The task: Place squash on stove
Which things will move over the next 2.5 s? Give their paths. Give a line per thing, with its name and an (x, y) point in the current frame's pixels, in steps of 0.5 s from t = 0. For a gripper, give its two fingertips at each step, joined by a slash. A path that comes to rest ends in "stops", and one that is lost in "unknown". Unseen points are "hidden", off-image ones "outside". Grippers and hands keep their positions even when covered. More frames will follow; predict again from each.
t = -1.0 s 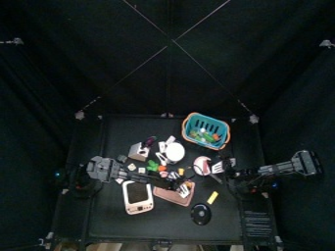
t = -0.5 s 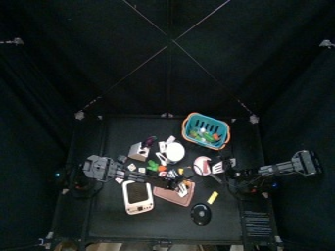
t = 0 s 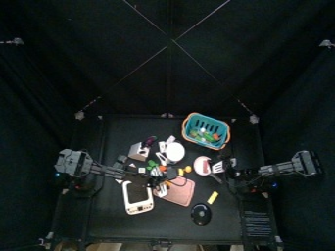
orange toy squash: (166, 185) (152, 187) (138, 190) stops
robot's left gripper: (161, 181)/(164, 192) (139, 185)/(141, 196) stops

